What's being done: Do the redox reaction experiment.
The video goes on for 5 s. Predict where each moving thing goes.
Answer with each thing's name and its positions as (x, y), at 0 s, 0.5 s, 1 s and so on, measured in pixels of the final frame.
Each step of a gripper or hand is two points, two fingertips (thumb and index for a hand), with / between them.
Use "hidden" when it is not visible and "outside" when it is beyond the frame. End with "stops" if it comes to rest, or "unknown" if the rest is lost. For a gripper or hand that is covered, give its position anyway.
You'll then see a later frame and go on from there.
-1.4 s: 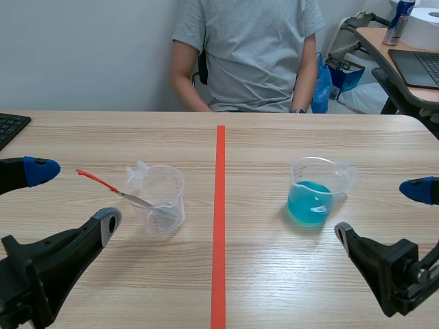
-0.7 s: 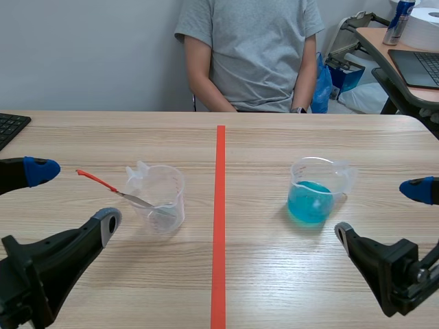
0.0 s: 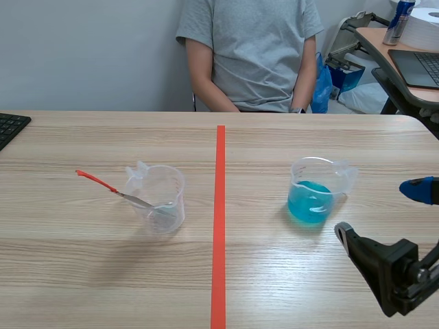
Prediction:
metal strip with red tab: (134, 199) (134, 199) (134, 199) (134, 199) (134, 199) (134, 199) (134, 199) (136, 194) (144, 185) (153, 173) (162, 144)
robot's left gripper: outside/(3, 324) outside outside outside stops
robot's right gripper: (343, 226)/(403, 189) (342, 226)/(402, 189) (327, 198)/(384, 157) (226, 197)/(276, 138) (151, 202)/(195, 137) (86, 206)/(130, 141) (77, 189)/(125, 133) (94, 169)/(125, 136) (115, 149)/(122, 141) (137, 130)/(138, 129) (134, 92)/(136, 90)

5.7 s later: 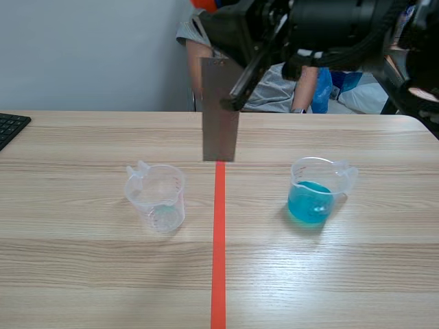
metal strip with red tab: (219, 95) (304, 95) (338, 94) (354, 95) (358, 84) (352, 85) stops
robot's left gripper: outside outside outside outside outside (107, 182)/(107, 182) (244, 127)/(244, 127) (282, 139)/(282, 139) (310, 128)/(310, 128) (304, 132)/(304, 132) (307, 134)/(307, 134)
robot's right gripper: (198, 19)/(200, 18) (294, 21)/(295, 19) (332, 22)/(333, 20) (356, 28)/(357, 26) (361, 13)/(362, 12) (355, 15)/(356, 13) stops

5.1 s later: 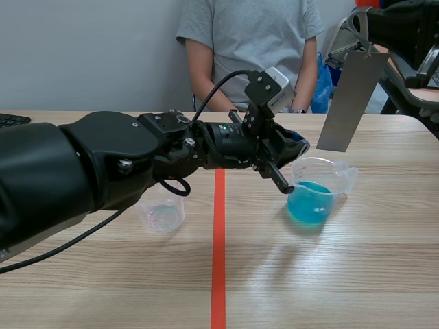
metal strip with red tab: (354, 87) (354, 87) (354, 87) (354, 87) (348, 96) (341, 115) (331, 141) (320, 163) (320, 164) (319, 164) (321, 159)
robot's left gripper: (307, 133)/(307, 133) (308, 131)/(308, 131) (197, 127)/(197, 127) (43, 199)/(43, 199) outside outside stops
robot's right gripper: (355, 16)/(356, 15) (355, 16)/(356, 15) (355, 15)/(356, 14) (355, 15)/(356, 14) (352, 19)/(353, 17) (338, 56)/(340, 55) (325, 91)/(326, 90) (314, 116)/(315, 115) stops

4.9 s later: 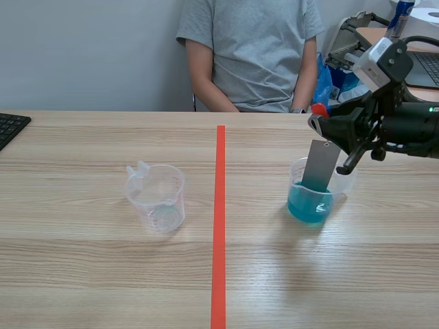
metal strip with red tab: (318, 164) (332, 136) (343, 106) (351, 83) (355, 74) stops
robot's left gripper: outside outside outside outside outside outside (25, 201)/(25, 201) (144, 150)/(144, 150) (230, 134)/(230, 134) (278, 141)/(278, 141) (292, 131)/(292, 131)
robot's right gripper: (312, 118)/(313, 117) (326, 84)/(327, 83) (338, 46)/(340, 45) (354, 6)/(355, 5) outside stops

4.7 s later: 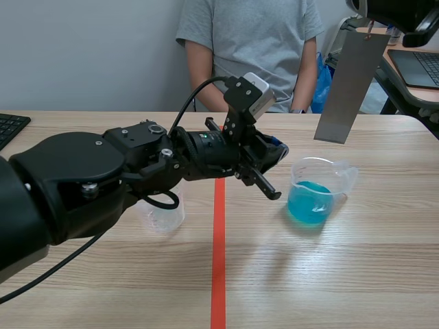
metal strip with red tab: (355, 74) (355, 74) (355, 74) (355, 74) (355, 74) (355, 74) (355, 74) (354, 73) (353, 71) (352, 82) (340, 107)
hand on the left: outside (280, 100)/(285, 110) (283, 15)/(288, 27) (287, 82)/(291, 90) outside outside outside outside outside outside outside
robot's left gripper: (284, 138)/(284, 138) (295, 130)/(295, 130) (304, 128)/(304, 128) (304, 128)/(304, 128) (305, 126)/(305, 126) (281, 131)/(281, 131) (161, 118)/(161, 118) (40, 238)/(40, 238) outside outside outside
robot's right gripper: outside outside outside outside outside outside outside outside outside (351, 8)/(352, 7) (342, 42)/(343, 41)

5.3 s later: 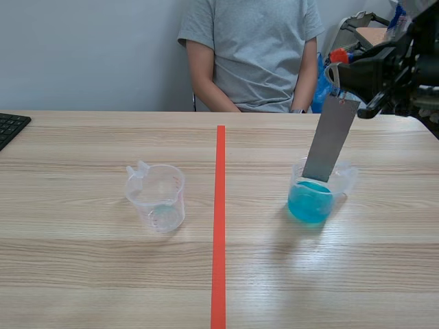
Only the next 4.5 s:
metal strip with red tab: (332, 126) (321, 156) (320, 163) (320, 164) (322, 155) (328, 132) (333, 110) (338, 93) (344, 84) (349, 76)
robot's left gripper: outside outside outside outside outside outside outside outside outside (30, 269)/(30, 269)
robot's right gripper: (330, 68)/(332, 67) (315, 116)/(316, 115) (314, 119)/(315, 118) (314, 119)/(315, 118) (314, 119)/(315, 118) (313, 108)/(314, 107) (324, 61)/(325, 60) (339, 11)/(340, 10) outside outside

